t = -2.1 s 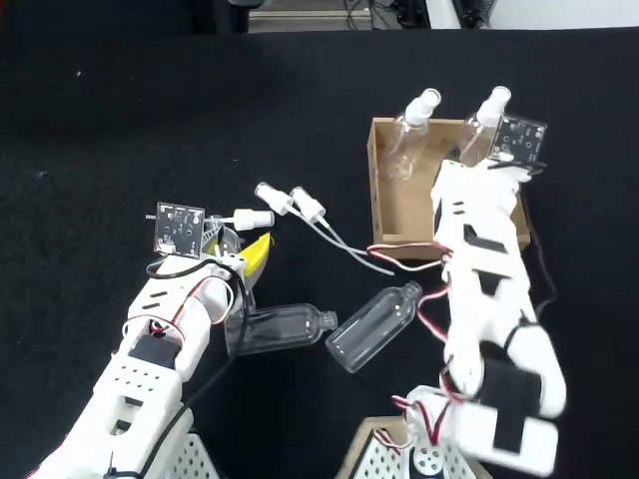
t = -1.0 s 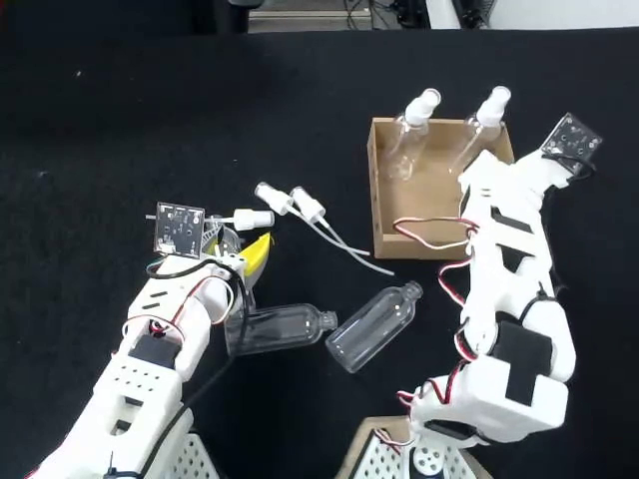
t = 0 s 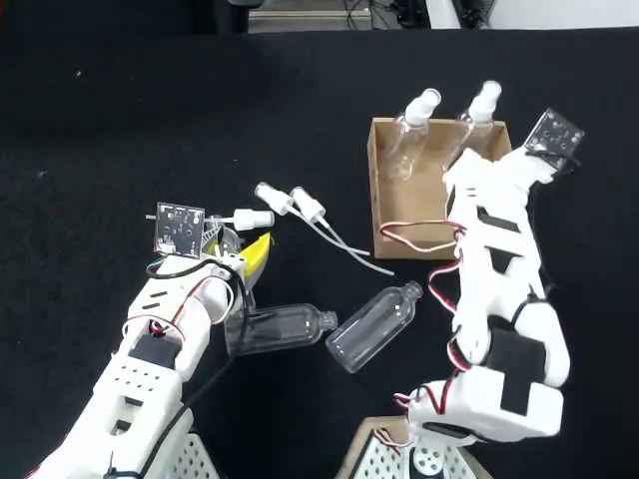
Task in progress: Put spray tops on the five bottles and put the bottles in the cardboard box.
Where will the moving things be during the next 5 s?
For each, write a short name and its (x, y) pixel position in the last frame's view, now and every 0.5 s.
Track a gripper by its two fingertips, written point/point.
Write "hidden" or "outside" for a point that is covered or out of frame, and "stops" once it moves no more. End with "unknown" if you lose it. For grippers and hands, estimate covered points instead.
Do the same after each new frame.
right gripper: (467, 168)/(475, 174) (481, 166)/(489, 172) (482, 159)/(490, 165) (476, 159)/(484, 165) (470, 158)/(478, 164) (469, 160)/(477, 166) (469, 159)/(477, 165) (464, 159)/(472, 165) (454, 161)/(462, 167) (467, 163)/(475, 169) (481, 164)/(489, 170)

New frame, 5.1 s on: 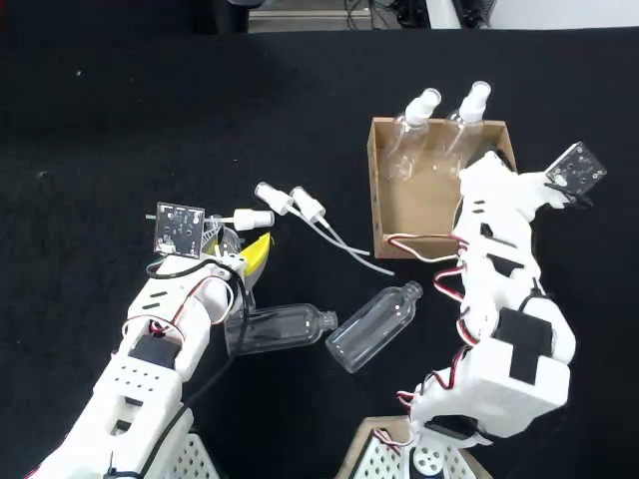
clear bottle with white spray top: (459, 130) (457, 128) (453, 127) (444, 125) stops
right gripper: (483, 165)/(491, 171) (470, 161)/(478, 167) (466, 160)/(474, 166) (456, 159)/(464, 165) (458, 164)/(466, 170) (460, 164)/(468, 170) (464, 165)/(472, 171) (461, 164)/(469, 170) (455, 162)/(463, 168) (442, 165)/(450, 171) (424, 171)/(433, 176)

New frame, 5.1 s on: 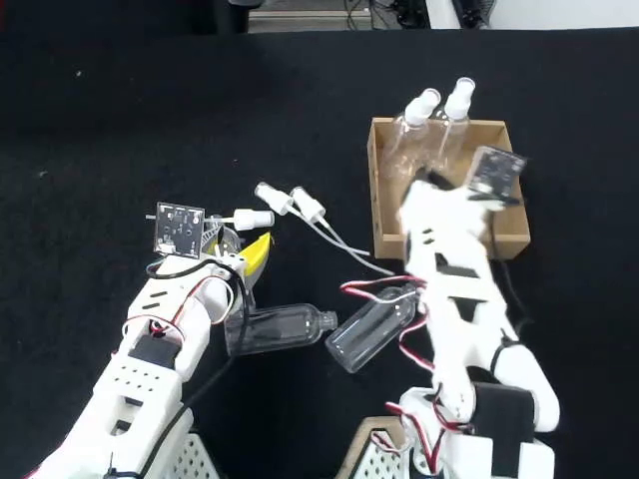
right gripper: (420, 172)/(429, 177) (402, 172)/(411, 176) (397, 171)/(406, 175) (395, 171)/(404, 175) (395, 166)/(404, 170) (394, 159)/(403, 163) (394, 160)/(403, 164) (444, 165)/(452, 170) (475, 169)/(483, 175) (471, 168)/(479, 174) (462, 164)/(470, 170)

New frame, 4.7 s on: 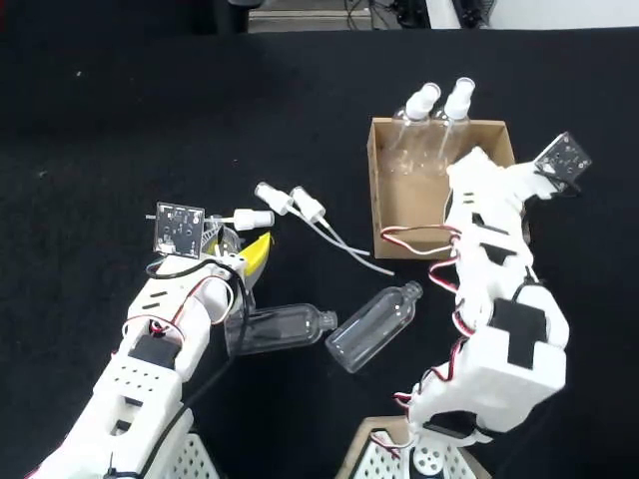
left gripper: (220, 228)/(270, 234) (220, 228)/(270, 234) (215, 227)/(265, 232) (209, 227)/(260, 231) (199, 233)/(254, 231) (179, 239)/(241, 229) (138, 234)/(204, 220) (94, 269)/(153, 242) (94, 287)/(141, 250) (94, 294)/(137, 253) (94, 294)/(137, 253)
right gripper: (468, 168)/(476, 174) (457, 161)/(465, 167) (459, 160)/(467, 166) (463, 160)/(472, 166) (454, 156)/(476, 170) (439, 153)/(481, 176) (444, 166)/(490, 189) (380, 204)/(439, 208) (260, 263)/(309, 247) (207, 284)/(248, 265) (206, 276)/(244, 260)

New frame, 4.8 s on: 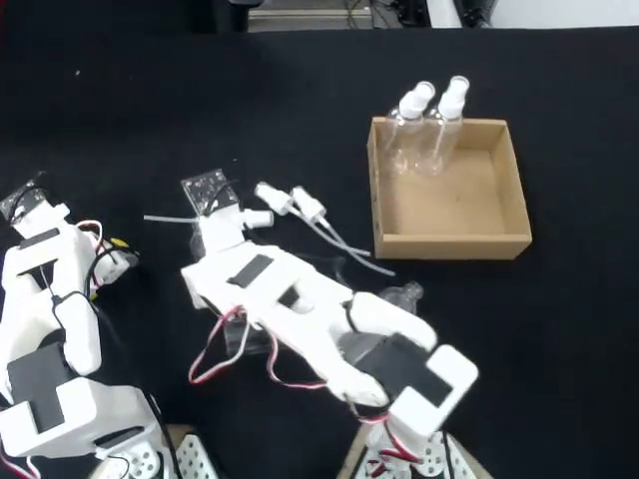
clear plastic bottle: (218, 267) (229, 250) (357, 277) (485, 303) (560, 321) (555, 328) (547, 346) (536, 382) (542, 376) (561, 365) (560, 327)
white spray top with tube: (226, 218) (231, 209) (228, 206) (225, 203) stops
right gripper: (202, 282)/(240, 266) (213, 265)/(251, 250) (341, 292)/(378, 279) (468, 318)/(506, 308) (543, 336)/(581, 327) (539, 341)/(577, 330) (532, 346)/(576, 334) (526, 359)/(585, 340) (532, 376)/(580, 351) (543, 371)/(580, 353) (542, 337)/(579, 319)

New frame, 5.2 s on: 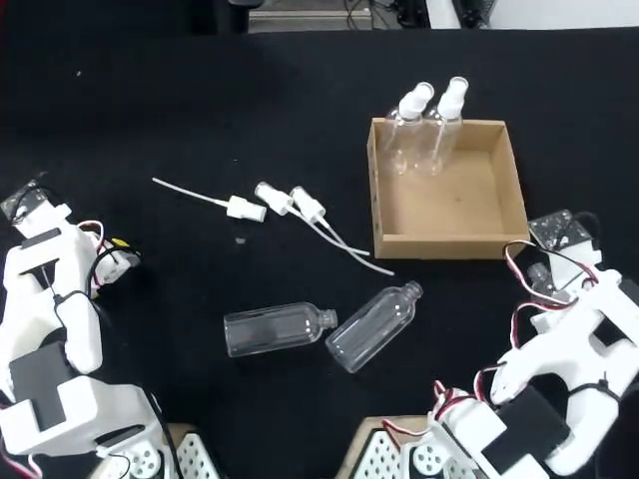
clear plastic bottle: (557, 310) (554, 313) (529, 320) (532, 317) (533, 314) (529, 316) (522, 322) (522, 322) (522, 322) (521, 294) (421, 232)
left gripper: (94, 294)/(137, 253) (94, 294)/(137, 253) (94, 294)/(137, 253) (143, 239)/(184, 238) (185, 206)/(220, 232) (215, 203)/(240, 231) (236, 201)/(253, 224) (251, 213)/(258, 234) (237, 212)/(246, 234) (190, 242)/(200, 259) (193, 184)/(207, 194)
right gripper: (539, 322)/(576, 304) (537, 325)/(574, 307) (530, 339)/(569, 320) (523, 334)/(561, 319) (519, 329)/(556, 317) (514, 331)/(551, 319) (507, 336)/(544, 324) (507, 336)/(544, 324) (507, 336)/(544, 324) (504, 306)/(542, 297) (405, 247)/(444, 235)

